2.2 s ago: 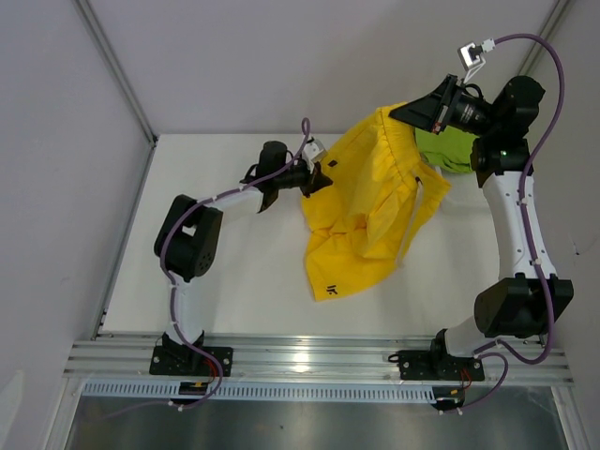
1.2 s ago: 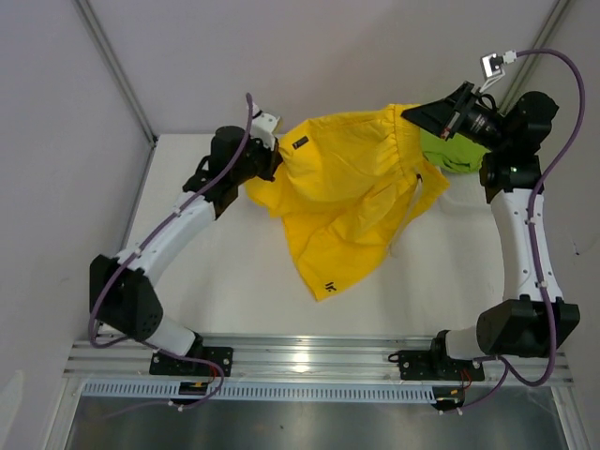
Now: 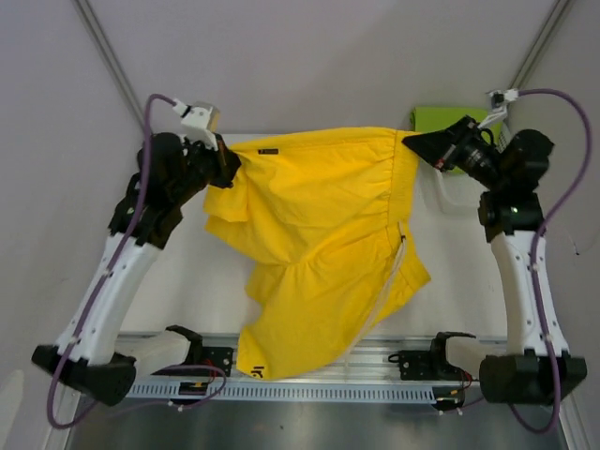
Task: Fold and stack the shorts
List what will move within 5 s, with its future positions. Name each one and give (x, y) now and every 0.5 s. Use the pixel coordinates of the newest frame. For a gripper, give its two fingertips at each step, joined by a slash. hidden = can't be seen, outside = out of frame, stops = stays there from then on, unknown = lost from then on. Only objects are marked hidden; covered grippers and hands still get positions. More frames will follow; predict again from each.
yellow shorts: (317, 244) (314, 233) (313, 209) (310, 211) stops
robot's left gripper: (242, 156)/(242, 156) (272, 185)/(272, 185) (244, 144)/(261, 145) (226, 151)/(254, 149) (236, 174)/(255, 164) (247, 168)/(259, 159) (245, 191)/(256, 180) (241, 182)/(252, 169) (240, 174)/(250, 161) stops
robot's right gripper: (406, 138)/(406, 138) (380, 153)/(380, 153) (370, 127)/(371, 128) (367, 127)/(381, 139) (336, 181)/(346, 188) (321, 210)/(330, 214) (317, 220)/(325, 222) (304, 239)/(312, 239) stops

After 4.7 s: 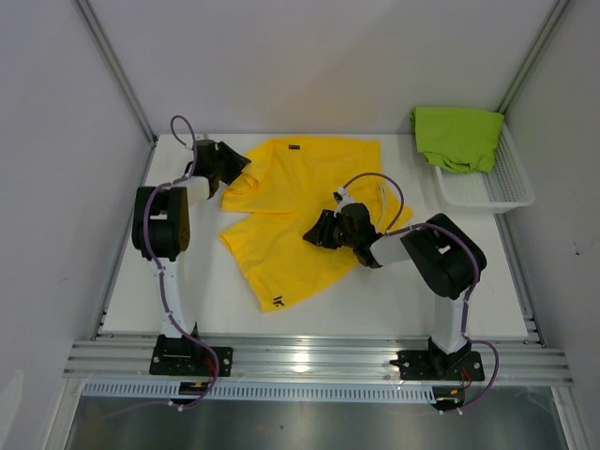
robot's left gripper: (242, 171)/(250, 161) (245, 171)/(250, 165) (245, 147)/(245, 147) (214, 130)/(217, 125) (210, 148)/(220, 138) (227, 181)/(254, 170) (241, 225)/(273, 224) (262, 258)/(292, 268) (266, 276)/(294, 290) (254, 291)/(283, 297) (258, 307)/(283, 305)
robot's right gripper: (305, 236)/(312, 237) (306, 235)/(312, 236) (307, 234)/(313, 235) (307, 234)/(312, 235) (307, 234)/(313, 235) (346, 206)/(360, 211) (402, 215)/(415, 227) (397, 211)/(406, 222) (399, 216)/(399, 216) (403, 218)/(403, 218) (405, 217)/(405, 217)

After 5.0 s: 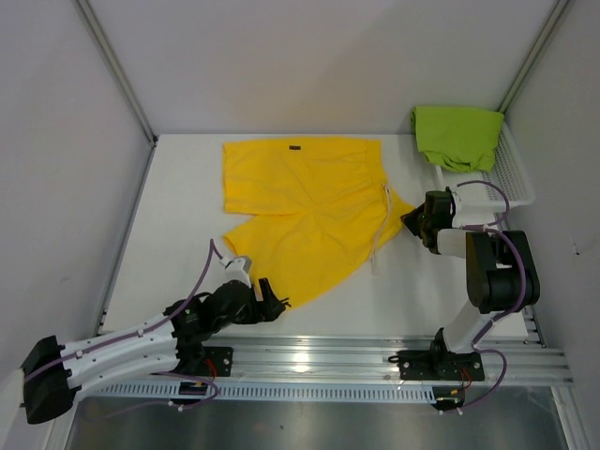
yellow shorts: (308, 211) (309, 212) (309, 213) (309, 217) (309, 217) (309, 217) (309, 217) (309, 217) (311, 232) (320, 235) (333, 229)
robot's left gripper: (259, 307)/(283, 305) (278, 302)/(281, 301) (281, 303)/(281, 303) (259, 315)/(276, 310) (269, 298)/(297, 305) (287, 304)/(311, 325) (288, 311)/(302, 328) (291, 309)/(298, 315) (304, 329)/(304, 329) (328, 341)/(328, 341) (307, 263)/(307, 263)
robot's right gripper: (405, 217)/(405, 217) (406, 216)/(406, 216) (407, 218)/(407, 218) (409, 217)/(409, 217) (409, 218)/(409, 218) (408, 219)/(408, 219) (408, 219)/(408, 219) (408, 218)/(408, 218) (410, 224)/(410, 224) (433, 235)/(433, 235) (437, 191)/(437, 191)

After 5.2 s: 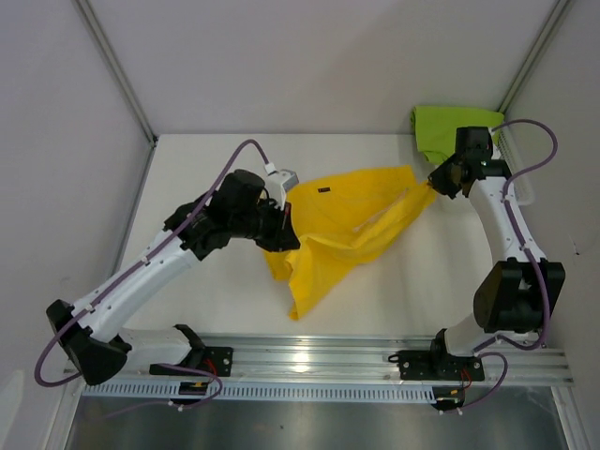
yellow shorts: (337, 227) (326, 206) (314, 193) (310, 198) (320, 218) (329, 236) (332, 221) (326, 201) (322, 178) (315, 165) (315, 162)
robot's left gripper: (299, 245)/(299, 245) (276, 203)/(276, 203) (267, 187)/(267, 187) (282, 227)/(282, 227) (274, 267)/(274, 267) (283, 234)/(283, 234) (269, 189)/(269, 189) (256, 166)/(256, 166) (253, 149)/(253, 149) (237, 149)/(237, 149) (238, 144)/(238, 144)
robot's right gripper: (432, 185)/(432, 185) (411, 150)/(411, 150) (397, 141)/(397, 141) (400, 176)/(400, 176) (415, 214)/(415, 214) (431, 238)/(431, 238) (433, 208)/(433, 208) (424, 178)/(424, 178) (407, 143)/(407, 143) (374, 117)/(374, 117) (378, 107)/(378, 107)

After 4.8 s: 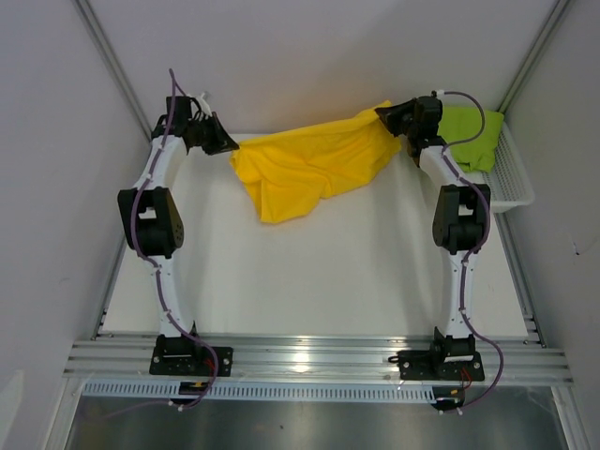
yellow shorts: (315, 162) (315, 163) (315, 163) (315, 163) (315, 163) (301, 181) (282, 205) (270, 220) stops
robot's left gripper: (238, 147)/(238, 147) (237, 146)/(240, 144) (220, 152)/(240, 140) (252, 168)/(275, 161) (272, 198)/(293, 189) (265, 210)/(286, 200) (232, 197)/(253, 183) (255, 191)/(280, 183) (289, 229)/(316, 239) (297, 256)/(324, 272) (303, 260)/(330, 277)
robot's right gripper: (378, 112)/(378, 112) (373, 99)/(377, 110) (374, 104)/(385, 123) (380, 120)/(391, 132) (366, 140)/(375, 149) (367, 160)/(376, 169) (323, 221)/(335, 227) (328, 205)/(350, 215) (345, 230)/(368, 237) (343, 240)/(356, 244) (348, 244)/(348, 244)

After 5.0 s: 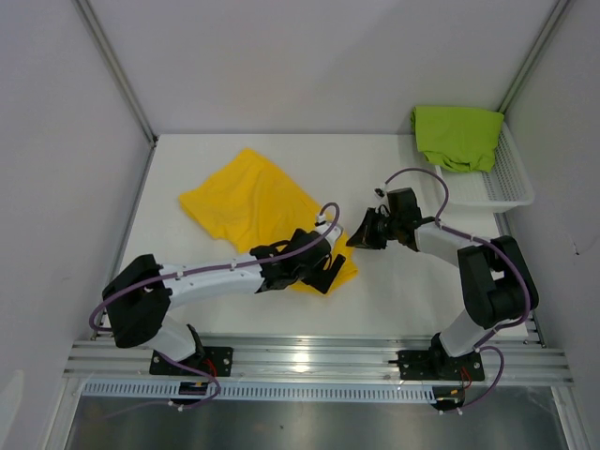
yellow shorts: (268, 219) (268, 219) (267, 219) (269, 224) (276, 223) (265, 226) (244, 235) stops
robot's left gripper: (304, 260)/(330, 278) (306, 268)/(323, 280) (308, 277)/(310, 278) (301, 282)/(301, 282) (302, 283)/(302, 283) (295, 287)/(295, 287) (287, 295)/(287, 295) (288, 295)/(288, 295) (290, 293)/(290, 293) stops
robot's right gripper: (348, 244)/(348, 244) (346, 243)/(346, 243) (344, 244)/(344, 244) (336, 257)/(336, 257) (333, 285)/(333, 285) (333, 281)/(333, 281) (325, 280)/(325, 280) (329, 276)/(341, 280) (331, 276)/(345, 286) (328, 283)/(335, 288) (330, 283)/(330, 283)

